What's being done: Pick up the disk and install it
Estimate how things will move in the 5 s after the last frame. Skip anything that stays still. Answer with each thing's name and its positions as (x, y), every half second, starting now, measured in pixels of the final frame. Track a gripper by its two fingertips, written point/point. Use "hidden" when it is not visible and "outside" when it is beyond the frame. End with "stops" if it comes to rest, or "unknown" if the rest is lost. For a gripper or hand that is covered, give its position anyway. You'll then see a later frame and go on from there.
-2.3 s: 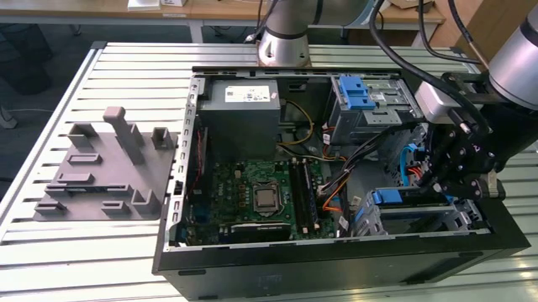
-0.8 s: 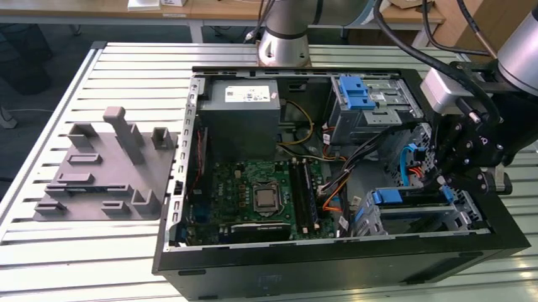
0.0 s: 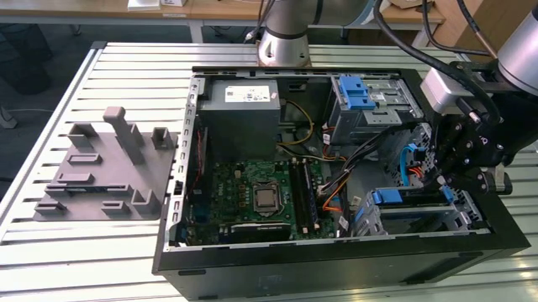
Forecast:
black robot gripper: (423, 186)/(424, 179) (422, 186)/(423, 178) (419, 186)/(422, 172) (416, 186)/(420, 165) (415, 186)/(420, 161) (418, 182)/(423, 158) (420, 179)/(424, 155) (421, 176)/(424, 152) (422, 173)/(424, 149) (422, 170)/(424, 146) (422, 166)/(423, 142)

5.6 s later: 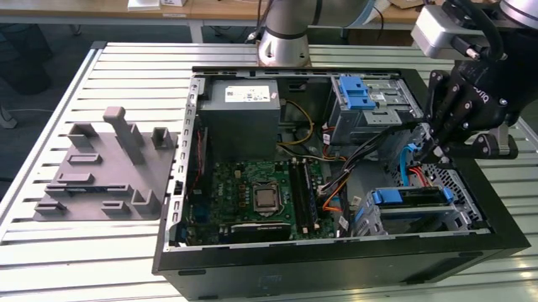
black robot gripper: (419, 161)/(421, 138) (419, 161)/(420, 141) (419, 161)/(418, 145) (418, 160)/(417, 148) (418, 160)/(416, 151) (416, 157)/(413, 150) stops

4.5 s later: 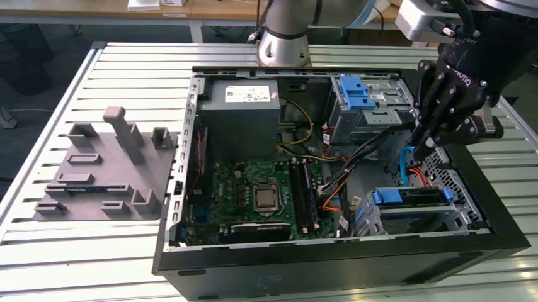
black robot gripper: (414, 155)/(411, 148) (413, 157)/(410, 149) (412, 159)/(409, 151) (411, 159)/(408, 152) (410, 159)/(408, 152) (410, 157)/(407, 150) (408, 156)/(406, 149) (407, 157)/(406, 150) (405, 160)/(405, 154) stops

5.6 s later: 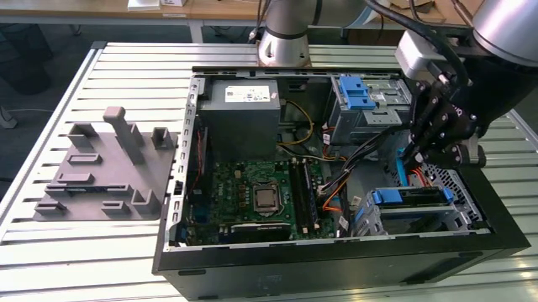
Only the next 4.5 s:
black robot gripper: (403, 165)/(403, 158) (404, 172)/(403, 164) (405, 174)/(404, 167) (405, 175)/(404, 168) (406, 180)/(405, 172) (407, 183)/(406, 176) (408, 186)/(408, 179) stops

